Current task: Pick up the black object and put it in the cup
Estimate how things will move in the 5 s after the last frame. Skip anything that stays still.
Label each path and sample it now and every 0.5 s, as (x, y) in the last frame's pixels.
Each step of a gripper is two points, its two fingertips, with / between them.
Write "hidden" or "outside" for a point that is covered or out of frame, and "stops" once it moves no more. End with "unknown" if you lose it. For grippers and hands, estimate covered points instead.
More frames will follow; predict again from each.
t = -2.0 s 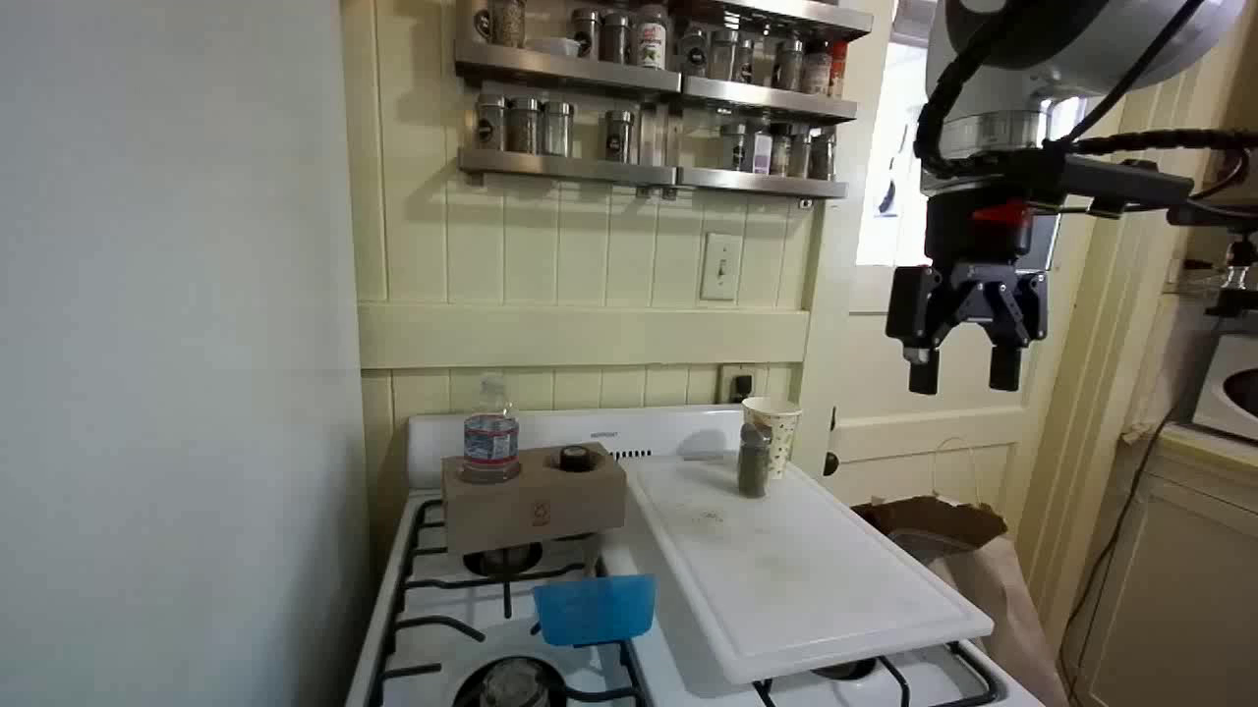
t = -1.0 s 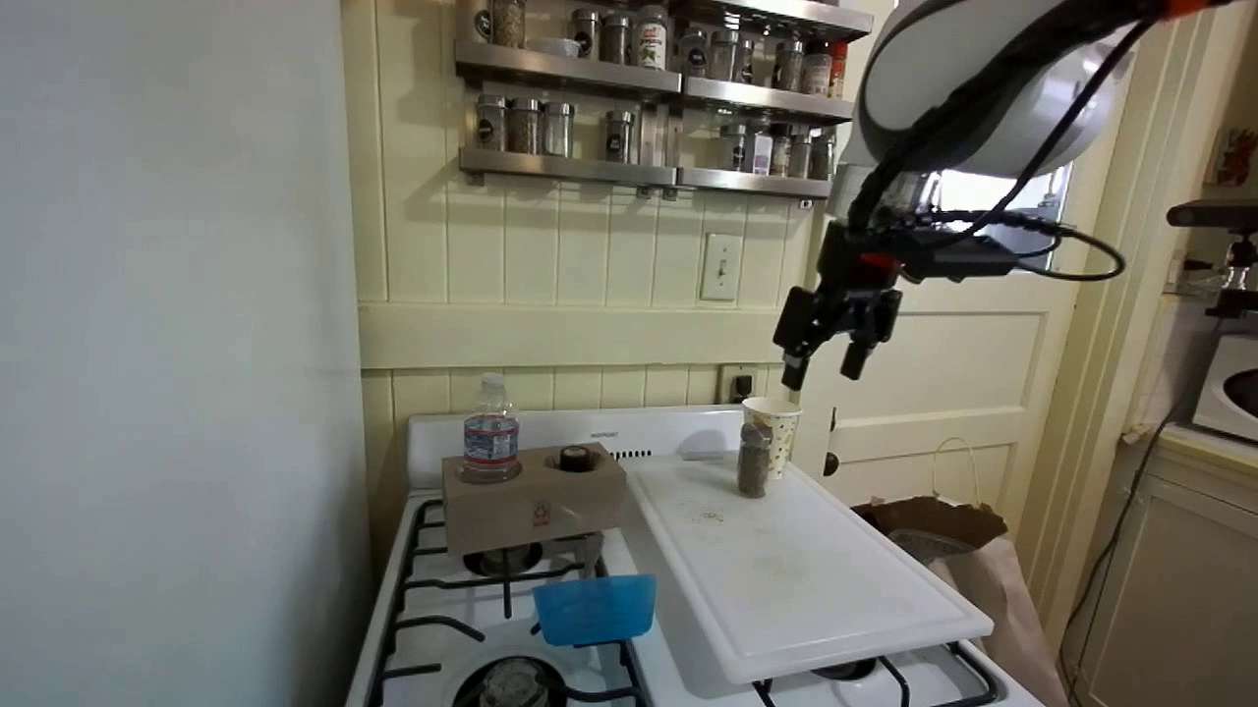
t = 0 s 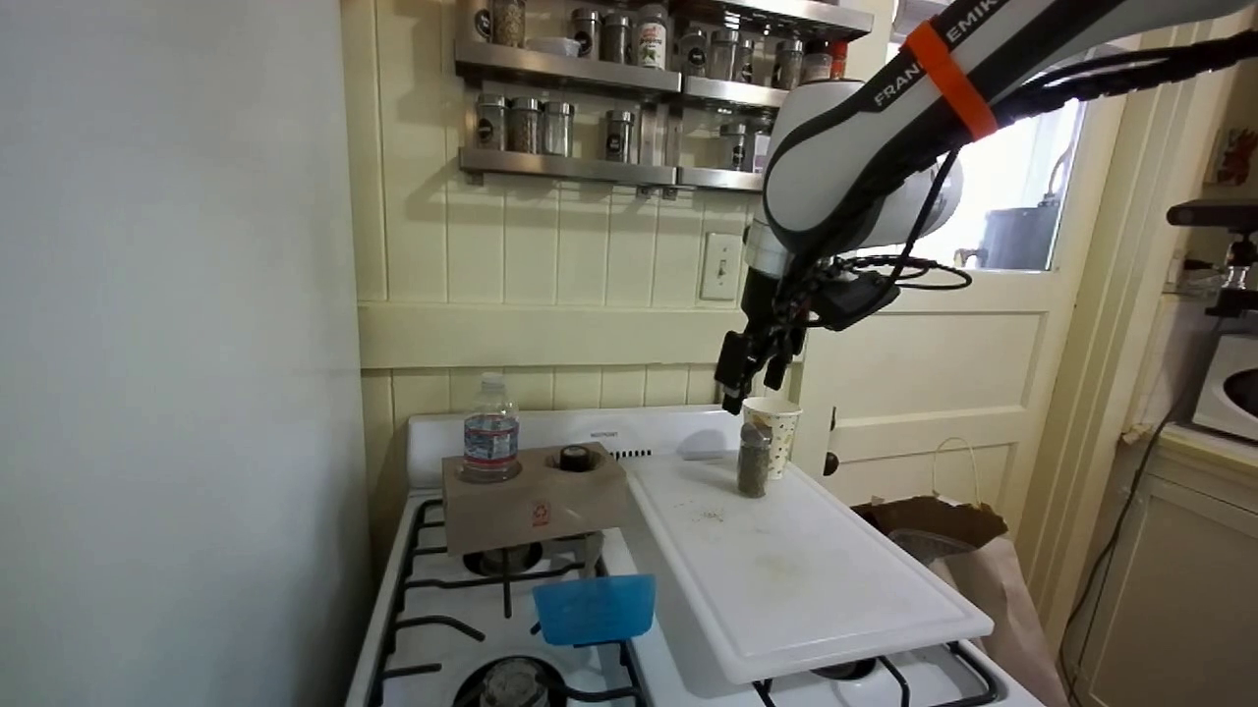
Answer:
black cylinder: (576, 481) (576, 481) (576, 481) (576, 481) (576, 481) (576, 481) (576, 481) (614, 434) (665, 370) (716, 307) (736, 321)
gripper: (769, 388)/(732, 412) (675, 399)/(643, 422) (612, 434)/(596, 464) (564, 425)/(549, 455) (577, 431)/(564, 457) (582, 442)/(571, 464) (582, 451)/(575, 464) (569, 397)/(562, 409) (642, 270)/(636, 280) (727, 272)/(715, 282) (811, 299)/(793, 305)

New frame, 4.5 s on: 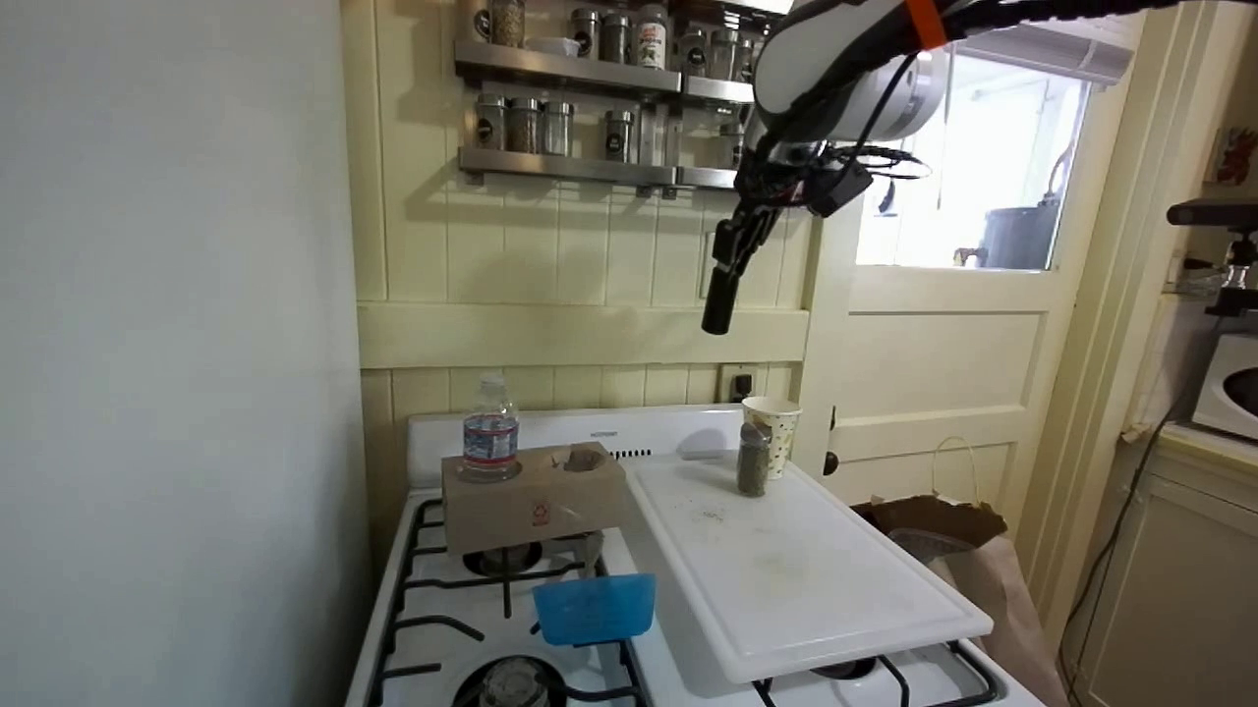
black cylinder: (719, 302) (738, 322) (756, 341) (773, 360) (773, 375) (780, 386) (782, 401) (768, 414) (758, 426) stops
gripper: (735, 274)/(722, 284) (813, 301)/(795, 307) (817, 320)/(795, 319) (797, 342)/(775, 337) (795, 354)/(774, 352) (799, 365)/(779, 365) (806, 374)/(786, 377) (780, 388)/(761, 392) (770, 401)/(750, 405) stops

